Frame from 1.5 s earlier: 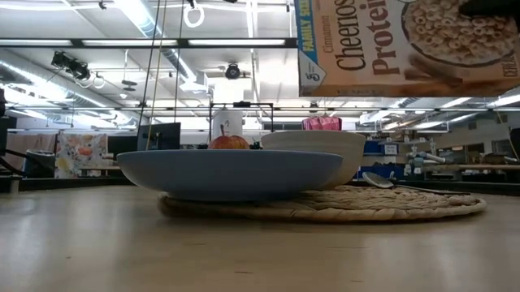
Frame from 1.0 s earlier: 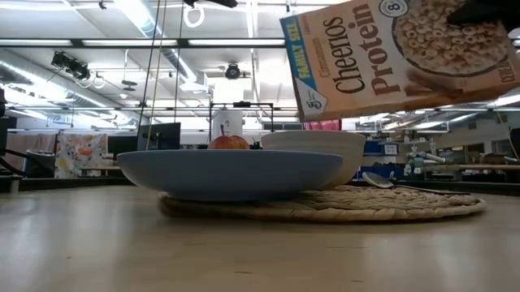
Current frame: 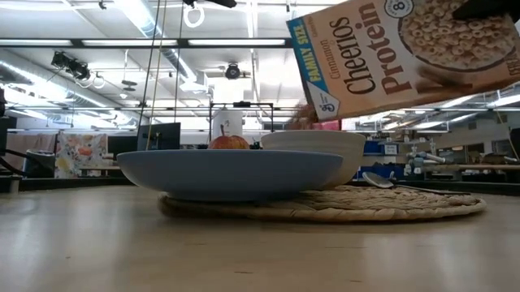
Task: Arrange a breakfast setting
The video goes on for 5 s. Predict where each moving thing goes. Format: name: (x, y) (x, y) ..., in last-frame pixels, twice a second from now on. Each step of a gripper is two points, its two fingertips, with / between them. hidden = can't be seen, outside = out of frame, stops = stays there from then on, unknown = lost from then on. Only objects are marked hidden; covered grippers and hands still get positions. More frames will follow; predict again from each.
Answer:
orange Cheerios Protein cereal box: (407, 49) (413, 48) (418, 47) (424, 45) (423, 43) (422, 41) (421, 41) (421, 38) (420, 29) (419, 19) (418, 10)
robot's left gripper: (235, 8)/outside (239, 4)/outside (240, 2)/outside (242, 1)/outside outside outside outside outside outside outside outside
robot's right gripper: (449, 18)/(433, 41) (466, 11)/(448, 36) (471, 15)/(453, 39) (472, 15)/(453, 39) (471, 13)/(452, 37) (469, 14)/(450, 37) (466, 11)/(448, 34) (467, 10)/(449, 34) outside/(448, 24) outside/(447, 13) outside

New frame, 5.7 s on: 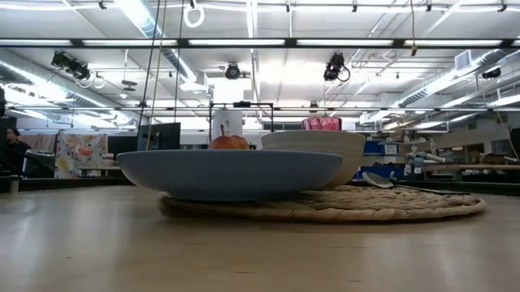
orange Cheerios Protein cereal box: hidden hidden hidden hidden hidden hidden hidden hidden (240, 1) (192, 15) (185, 31)
robot's left gripper: outside outside outside outside outside outside outside outside outside outside (160, 31)/(169, 24)

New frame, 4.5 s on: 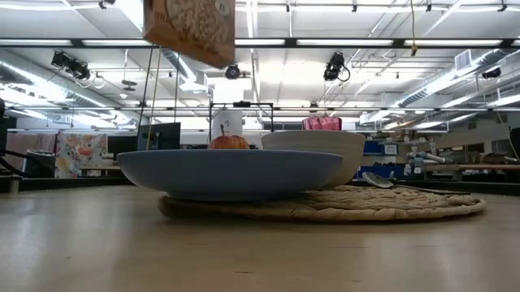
orange Cheerios Protein cereal box: (192, 15) (185, 31) (178, 48) (168, 68) (156, 89) (145, 110) (139, 109) (134, 108) (126, 106) (107, 101) (107, 103)
robot's left gripper: outside (160, 31)/(169, 24) (155, 46)/(164, 40) (151, 71)/(161, 67) (131, 110)/(143, 108) (122, 116)/(135, 116) (116, 125)/(132, 124) (104, 116)/(124, 113) (89, 95)/(109, 86) (67, 78)/(86, 63) (62, 74)/(81, 59)

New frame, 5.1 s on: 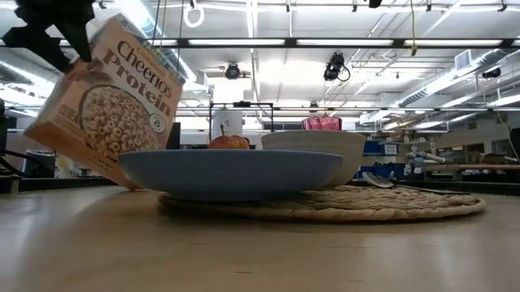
orange Cheerios Protein cereal box: (108, 104) (132, 110) (147, 115) stops
robot's left gripper: (69, 75)/(88, 62) (91, 110)/(112, 105) (71, 127)/(91, 116) (144, 47)/(143, 36) (150, 13)/(148, 8) (141, 20)/(137, 15) (124, 42)/(119, 38) (116, 39)/(111, 35) (110, 39)/(103, 34) (124, 53)/(120, 49) (124, 53)/(120, 49)
robot's right gripper: outside outside outside outside (358, 26)/(358, 29) (395, 38)/(392, 41) (410, 44)/(407, 47) (417, 60)/(413, 63) (406, 81)/(404, 83) stops

